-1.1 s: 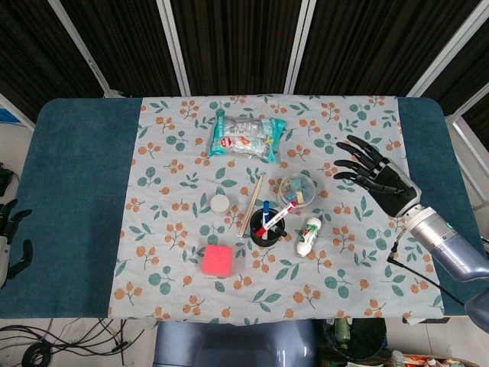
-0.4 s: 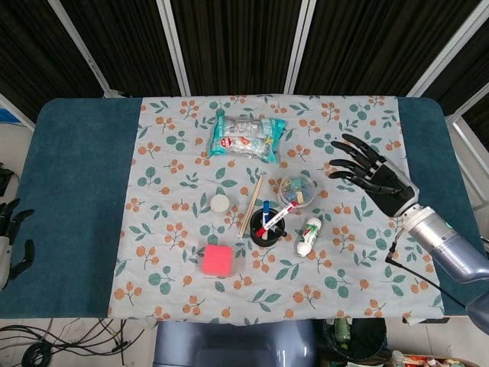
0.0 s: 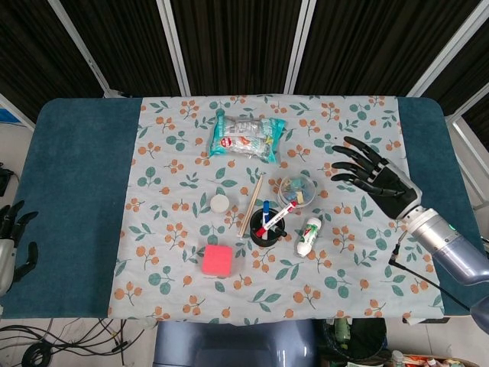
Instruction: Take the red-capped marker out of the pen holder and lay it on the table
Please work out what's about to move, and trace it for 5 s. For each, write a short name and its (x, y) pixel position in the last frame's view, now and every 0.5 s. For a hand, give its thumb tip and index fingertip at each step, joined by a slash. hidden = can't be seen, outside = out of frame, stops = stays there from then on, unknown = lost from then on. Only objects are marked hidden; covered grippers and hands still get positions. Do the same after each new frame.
red-capped marker: (277, 219) (277, 219) (277, 219) (277, 219) (277, 219) (277, 219) (276, 219) (276, 219) (280, 205) (302, 191) (336, 187)
black pen holder: (267, 228) (267, 228) (267, 228) (267, 228) (267, 228) (267, 228) (267, 228) (266, 228) (266, 218) stops
blue-capped marker: (265, 219) (265, 219) (265, 219) (265, 219) (265, 219) (265, 219) (265, 219) (265, 219) (272, 208) (267, 213) (267, 213)
right hand: (353, 181)/(332, 179) (335, 209)/(326, 171) (334, 217)/(329, 182) (298, 215)/(296, 188) (285, 218)/(283, 194) (285, 214)/(288, 198) (286, 211)/(289, 201) (287, 210)/(290, 203) (288, 202)/(295, 198) (308, 188)/(318, 185) (342, 186)/(352, 184)

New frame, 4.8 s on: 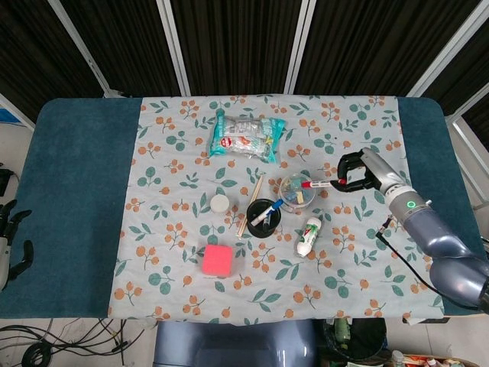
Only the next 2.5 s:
red-capped marker: (324, 183) (353, 192) (348, 200) (343, 224) (342, 229) (342, 229)
right hand: (331, 182)/(341, 180) (358, 192)/(370, 190) (352, 201)/(363, 200) (348, 217)/(353, 179) (374, 217)/(384, 161) (406, 260)/(416, 203)

